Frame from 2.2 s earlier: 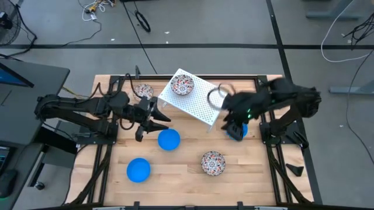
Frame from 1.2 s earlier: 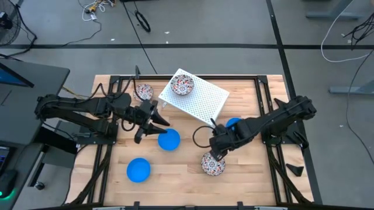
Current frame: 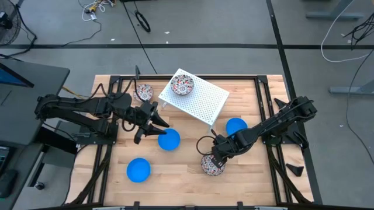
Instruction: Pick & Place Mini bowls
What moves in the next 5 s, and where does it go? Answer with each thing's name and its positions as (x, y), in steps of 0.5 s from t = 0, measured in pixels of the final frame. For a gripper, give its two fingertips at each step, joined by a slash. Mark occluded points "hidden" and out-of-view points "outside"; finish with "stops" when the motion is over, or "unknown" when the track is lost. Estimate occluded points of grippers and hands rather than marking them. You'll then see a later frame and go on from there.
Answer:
patterned ceramic mini bowl: (213, 163) (213, 164) (214, 166) (214, 164) (214, 155) (213, 143) (206, 133) (190, 120) (189, 121) (186, 123) (180, 122)
robot's left gripper: (170, 127)/(167, 133) (170, 127)/(167, 133) (170, 126)/(167, 133) (170, 125)/(168, 132) (170, 124)/(168, 131) (171, 123)/(169, 130) (171, 122)/(169, 128) (171, 116)/(172, 118) (167, 117)/(170, 117) (164, 117)/(167, 117) (163, 117)/(166, 117)
robot's right gripper: (219, 159)/(223, 155) (220, 159)/(222, 157) (220, 158)/(220, 158) (220, 158)/(220, 158) (223, 150)/(223, 150) (222, 139)/(222, 139) (217, 130)/(217, 130) (200, 116)/(200, 116) (196, 113)/(196, 113) (199, 117)/(199, 117) (188, 117)/(188, 117)

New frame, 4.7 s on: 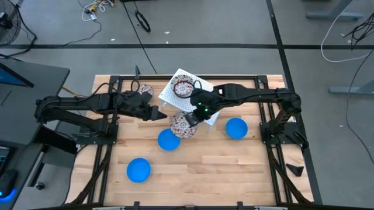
patterned ceramic mini bowl: (183, 124) (178, 121) (178, 121) (179, 122) (177, 123) (177, 124) (176, 124) (175, 121) (168, 114) (163, 109) (165, 103)
robot's left gripper: (164, 116)/(167, 116) (163, 116)/(166, 117) (167, 120)/(170, 121) (169, 121)/(170, 121) (169, 122)/(170, 122) (168, 123)/(168, 123) (168, 125)/(168, 125) (168, 121)/(168, 121) (161, 111)/(161, 111) (152, 106)/(153, 106) (156, 99)/(156, 99)
robot's right gripper: (193, 119)/(193, 119) (187, 116)/(187, 116) (187, 116)/(187, 116) (189, 117)/(189, 117) (188, 118)/(189, 118) (188, 118)/(191, 116) (194, 108)/(198, 106) (207, 108)/(210, 104) (214, 109)/(217, 105) stops

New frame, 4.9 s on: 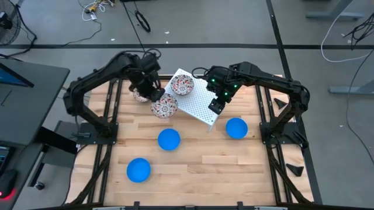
patterned ceramic mini bowl: (164, 106) (169, 92) (172, 85) (176, 79) (180, 78) (180, 80) (181, 82) stops
robot's left gripper: (155, 101)/(155, 101) (161, 90)/(161, 90) (164, 83)/(164, 83) (168, 78)/(168, 78) (171, 75)/(171, 75) (170, 78)/(170, 78) (172, 80)/(173, 80) (171, 80)/(174, 80) (169, 80)/(173, 80) (166, 76)/(170, 77) (158, 83)/(162, 86)

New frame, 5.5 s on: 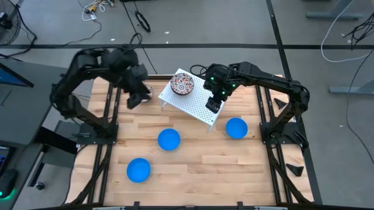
robot's left gripper: (150, 93)/(151, 98) (144, 79)/(145, 85) (134, 59)/(137, 63) (135, 58)/(138, 62) (136, 80)/(138, 83) (137, 93)/(138, 97) (141, 97)/(141, 101) (144, 100)/(144, 104) (143, 102)/(143, 106) (144, 102)/(144, 103) (140, 103)/(140, 103)
robot's right gripper: (208, 107)/(211, 103) (208, 109)/(210, 105) (208, 109)/(210, 105) (208, 109)/(210, 105) (208, 109)/(210, 105) (207, 109)/(210, 105) (207, 109)/(210, 105) (207, 109)/(210, 105) (207, 110)/(209, 106) (205, 114)/(207, 109) (206, 115)/(208, 110)

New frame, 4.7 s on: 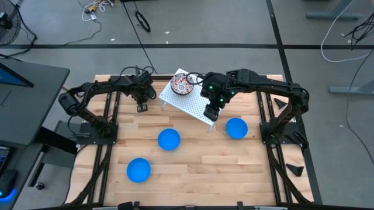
robot's left gripper: (144, 102)/(144, 102) (138, 99)/(138, 100) (138, 91)/(138, 91) (135, 88)/(135, 89) (143, 85)/(143, 86) (160, 83)/(160, 84) (172, 86)/(172, 86) (175, 89)/(175, 89) (175, 90)/(175, 90) (176, 88)/(174, 92) (180, 84)/(177, 90)
robot's right gripper: (205, 115)/(207, 110) (206, 115)/(208, 110) (206, 115)/(208, 110) (212, 116)/(214, 111) (220, 107)/(222, 102) (224, 107)/(226, 103) stops

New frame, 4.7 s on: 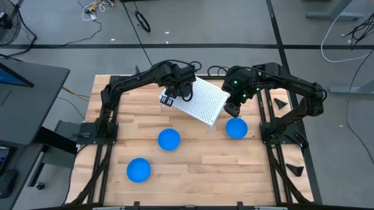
robot's left gripper: (177, 88)/(175, 93) (179, 83)/(176, 90) (179, 86)/(177, 92) (178, 88)/(177, 95) (180, 89)/(181, 96) (182, 93)/(182, 99) (159, 98)/(162, 104) (141, 116)/(145, 121) (135, 136)/(138, 142) (131, 153)/(134, 159) (130, 158)/(133, 164)
robot's right gripper: (224, 108)/(226, 103) (223, 108)/(225, 103) (222, 107)/(224, 102) (222, 109)/(224, 104) (220, 108)/(222, 103) (219, 108)/(221, 103) (215, 106)/(216, 101) (212, 105)/(214, 100) stops

